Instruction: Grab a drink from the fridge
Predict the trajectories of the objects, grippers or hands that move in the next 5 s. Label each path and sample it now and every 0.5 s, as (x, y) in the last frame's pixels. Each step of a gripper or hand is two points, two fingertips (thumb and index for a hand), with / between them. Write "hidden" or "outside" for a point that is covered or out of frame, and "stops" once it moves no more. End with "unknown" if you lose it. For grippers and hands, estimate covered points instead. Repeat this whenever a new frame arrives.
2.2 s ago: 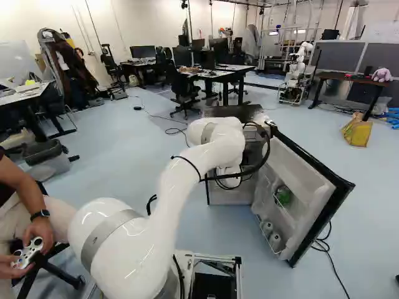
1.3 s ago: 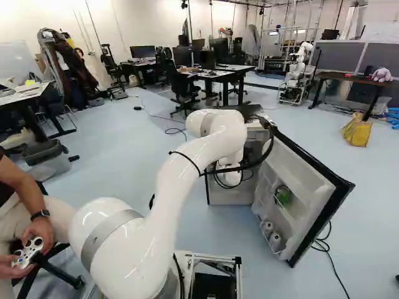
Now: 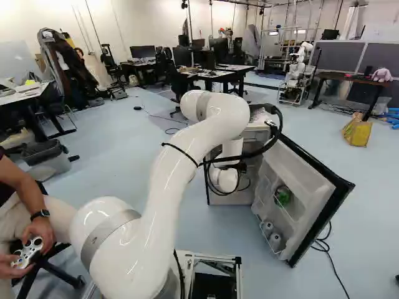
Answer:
red soda can: hidden (236, 169) (235, 169) (233, 168) (232, 165) (231, 162) (229, 159) (229, 153) (229, 148) (229, 143) (229, 138)
robot gripper: (232, 167)/(243, 167) (231, 169)/(242, 169) (229, 169)/(241, 169) (228, 168)/(240, 168) (226, 165)/(239, 165) (225, 162)/(237, 162) (223, 158)/(236, 158) (223, 153)/(236, 153) (222, 148)/(236, 148) (222, 143)/(236, 143) (222, 138)/(236, 138)

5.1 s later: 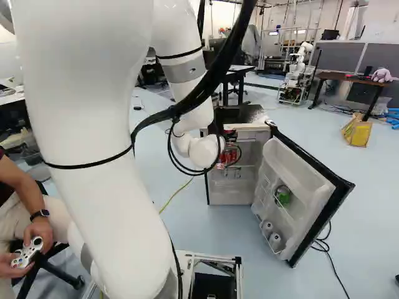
red soda can: (229, 136) (229, 132) (229, 128) (229, 123) (229, 119) (229, 118) (229, 116) (229, 115) (230, 114) stops
robot gripper: (222, 136)/(236, 136) (222, 131)/(236, 131) (222, 127)/(236, 127) (222, 122)/(236, 122) (222, 118)/(236, 118) (223, 116)/(236, 116) (223, 115)/(236, 115) (223, 113)/(236, 113) (224, 112)/(237, 112) stops

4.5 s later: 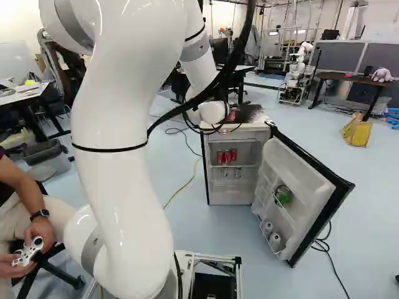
robot gripper: (225, 111)/(238, 111) (226, 110)/(238, 110) (227, 109)/(238, 109) (227, 109)/(239, 109) (227, 109)/(239, 109) (227, 111)/(239, 111) (227, 113)/(239, 113) (225, 113)/(241, 113) (220, 114)/(245, 114) (216, 115)/(246, 116) (213, 118)/(246, 118)
hand on the left: (21, 255)/(36, 262) (21, 255)/(36, 262) (21, 255)/(36, 262) (20, 255)/(36, 262) (20, 255)/(36, 262) (20, 256)/(36, 262) (19, 259)/(36, 262) (18, 264)/(36, 263) (18, 263)/(36, 263) stops

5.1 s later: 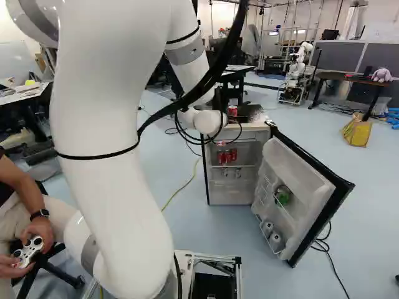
robot gripper: (213, 118)/(246, 119) (209, 120)/(246, 121) (211, 121)/(247, 122) (213, 121)/(249, 124) (217, 121)/(254, 127) (223, 121)/(262, 130) (230, 122)/(270, 135) (238, 124)/(278, 140) (247, 126)/(286, 145) (256, 129)/(294, 150) (268, 129)/(306, 152)

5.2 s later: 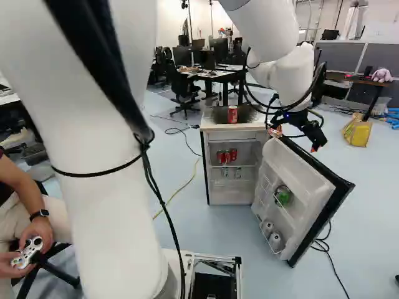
robot gripper: (272, 130)/(311, 152) (284, 130)/(324, 154) (294, 131)/(333, 156) (303, 133)/(342, 158) (312, 137)/(350, 161) (321, 144)/(357, 166) (325, 152)/(359, 173) (325, 157)/(358, 179) (322, 159)/(355, 182) (318, 160)/(352, 184) (315, 161)/(349, 185)

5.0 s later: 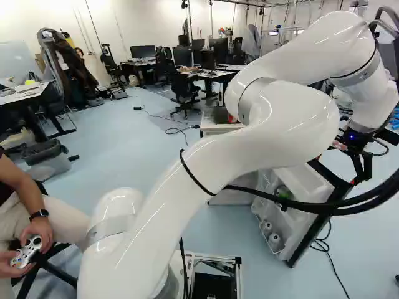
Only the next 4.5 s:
mini fridge door: (297, 194) (291, 196) (283, 196) (276, 197) (269, 196) (262, 195) (255, 193) (251, 191) (248, 189) (246, 188)
robot gripper: (315, 161)/(349, 185) (310, 164)/(343, 189) (303, 166)/(336, 190) (296, 167)/(329, 191) (289, 167)/(320, 191) (281, 167)/(311, 191) (272, 166)/(301, 191) (264, 165)/(292, 190) (257, 166)/(284, 188) (252, 168)/(279, 187)

